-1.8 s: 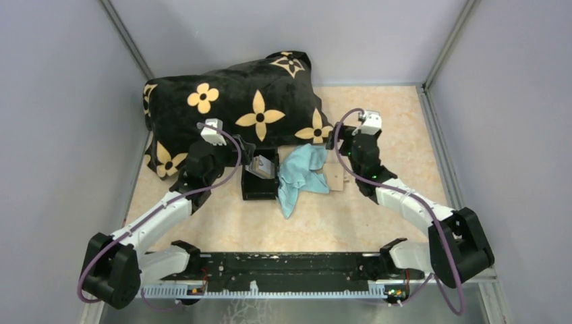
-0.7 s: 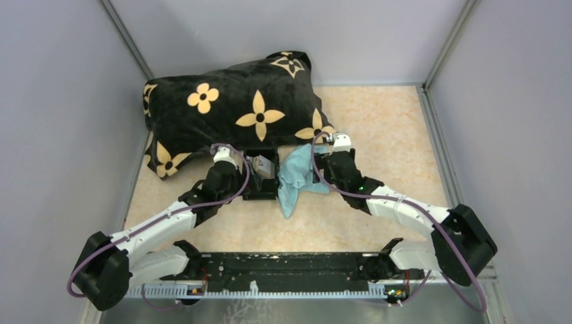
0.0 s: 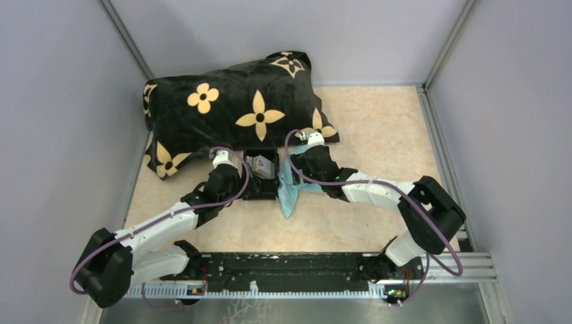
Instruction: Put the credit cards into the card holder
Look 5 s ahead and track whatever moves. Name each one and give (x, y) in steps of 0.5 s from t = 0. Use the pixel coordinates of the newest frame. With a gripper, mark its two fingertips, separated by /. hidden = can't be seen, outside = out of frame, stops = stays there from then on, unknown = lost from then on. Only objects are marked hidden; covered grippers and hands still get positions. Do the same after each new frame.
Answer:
robot's left gripper: (238, 186)/(259, 181) (239, 186)/(259, 181) (238, 188)/(258, 182) (235, 187)/(256, 181) (228, 187)/(247, 178) (224, 192)/(242, 182) (223, 193)/(240, 183) (223, 194)/(240, 183) (224, 194)/(241, 183) (227, 195)/(243, 185) (231, 196)/(247, 187)
robot's right gripper: (292, 173)/(313, 167) (288, 176)/(309, 170) (297, 160)/(322, 155) (311, 167)/(334, 165) (271, 160)/(292, 153) (251, 163)/(271, 156) (249, 169)/(268, 164) (249, 169)/(264, 167) stops

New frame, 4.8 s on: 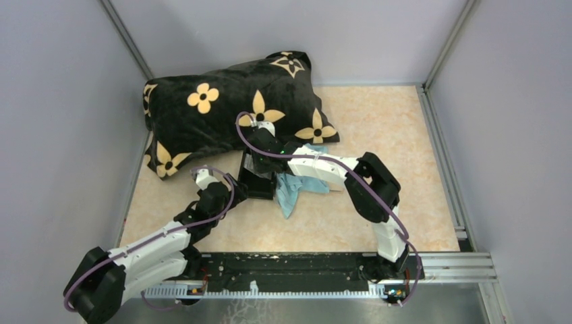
grey card with black stripe: (259, 167) (259, 167) (259, 167) (259, 167) (259, 167) (259, 167) (259, 167) (259, 167) (263, 166) (278, 165) (294, 179)
robot's left gripper: (229, 195)/(245, 186) (235, 197)/(248, 191) (240, 201)/(247, 197) (236, 200)/(248, 193) (225, 193)/(241, 185) (227, 190)/(242, 183) (229, 190)/(244, 183) (229, 189)/(244, 183) (229, 188)/(244, 181) (234, 171)/(250, 167) (270, 168)/(282, 176)
robot's right gripper: (254, 168)/(260, 167) (249, 166)/(263, 162) (248, 161)/(262, 158) (251, 165)/(264, 162) (253, 166)/(261, 165) (254, 166)/(259, 165) (255, 168)/(258, 167) (258, 167)/(260, 167) (269, 161)/(269, 161) (282, 160)/(282, 160) (302, 172)/(302, 172)

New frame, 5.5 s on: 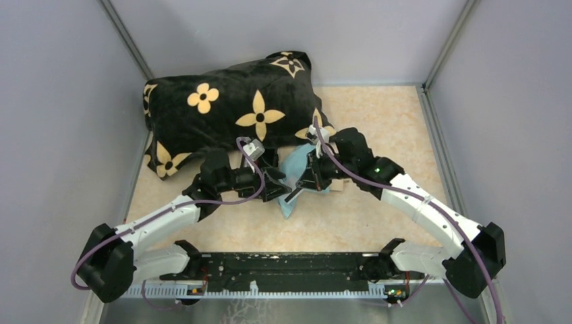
grey card with black stripe: (290, 191) (292, 190) (292, 188) (291, 179) (285, 173) (276, 166) (272, 163) (270, 162) (270, 162) (270, 162) (275, 162)
light blue cloth: (300, 177) (300, 177) (300, 177) (300, 177) (300, 177) (300, 177) (300, 177) (300, 177) (299, 179) (304, 179) (357, 125)
robot's left gripper: (286, 177)/(292, 189) (294, 188)/(294, 188) (295, 187)/(295, 187) (295, 178)/(295, 178) (286, 165)/(286, 165) (277, 164)/(277, 164) (271, 159)/(271, 159) stops
robot's right gripper: (296, 184)/(296, 184) (298, 183)/(298, 183) (303, 181)/(307, 179) (314, 177)/(325, 174) (304, 178)/(325, 173) (293, 165)/(315, 159) (296, 146)/(319, 140) (287, 168)/(310, 161) (286, 175)/(303, 170) (301, 164)/(302, 163) (358, 95)/(360, 95)

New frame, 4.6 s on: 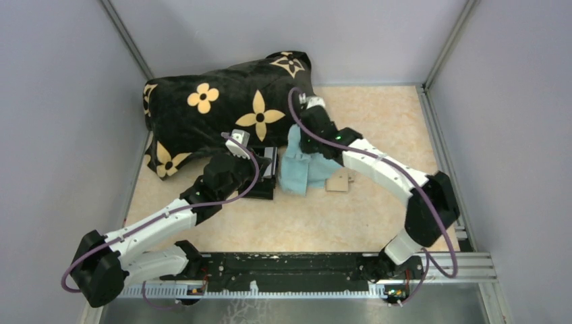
grey card with black stripe: (270, 162) (276, 162) (283, 163) (292, 167) (303, 170) (313, 171) (316, 168) (317, 166) (319, 167) (321, 166) (330, 161)
light blue cloth: (307, 164) (374, 111) (403, 103) (402, 111) stops
robot's left gripper: (271, 159)/(271, 159) (277, 158)/(277, 158) (285, 161)/(285, 161) (296, 165)/(296, 165) (306, 168)/(306, 168) (316, 168)/(316, 168) (318, 164)/(318, 164) stops
robot's right gripper: (303, 144)/(305, 144) (378, 85)/(380, 86) (388, 84)/(409, 93) (351, 103)/(376, 109) (333, 165)/(352, 168) (318, 170)/(332, 172) (316, 170)/(327, 171) (318, 170)/(324, 171) stops

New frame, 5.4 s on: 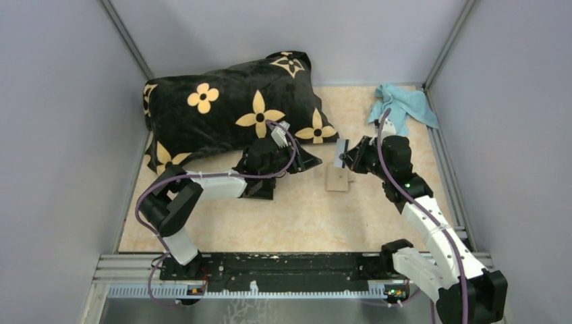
grey card with black stripe: (341, 153) (352, 170) (353, 176) (353, 177) (352, 176) (352, 177) (351, 177) (351, 178) (349, 178) (346, 178) (345, 176)
robot's left gripper: (316, 162)/(322, 161) (317, 171)/(321, 172) (315, 175)/(319, 176) (316, 178)/(319, 178) (317, 179)/(320, 180) (317, 179)/(320, 180) stops
robot's right gripper: (341, 155)/(341, 155) (352, 175)/(352, 175) (352, 180)/(352, 180) (352, 180)/(352, 180) (351, 178)/(351, 178) (352, 178)/(352, 178) (352, 178)/(352, 178) (351, 180)/(351, 180) (348, 180)/(348, 180) stops

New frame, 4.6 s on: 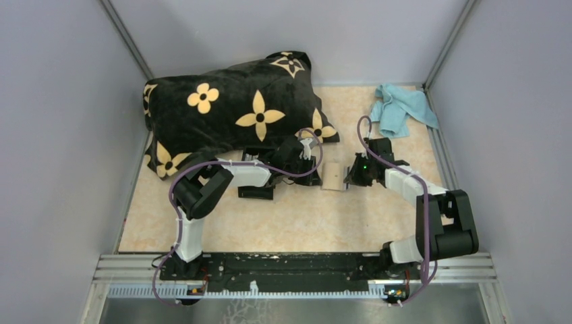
grey card with black stripe: (346, 178) (345, 176) (342, 173) (337, 171) (332, 169) (331, 170) (330, 171) (329, 172) (329, 175) (331, 180) (338, 179)
beige card holder with blue lining: (333, 176) (333, 175) (332, 174) (332, 173) (332, 173) (332, 172) (332, 170) (330, 170) (327, 171) (323, 172) (321, 173)
robot's left gripper: (319, 183)/(322, 183) (319, 183)/(322, 183) (319, 183)/(322, 183) (320, 184)/(322, 185) (322, 184)/(325, 185) (325, 181)/(328, 182) (323, 178)/(327, 179) (314, 179)/(319, 181) (321, 162)/(326, 164) (319, 170)/(324, 171) (315, 175)/(320, 176)
robot's right gripper: (345, 180)/(345, 180) (344, 178)/(344, 178) (341, 176)/(341, 176) (336, 172)/(336, 172) (329, 173)/(329, 173) (329, 172)/(329, 172) (329, 175)/(329, 175) (327, 176)/(327, 176) (326, 180)/(326, 180) (327, 183)/(327, 183) (335, 183)/(335, 183)

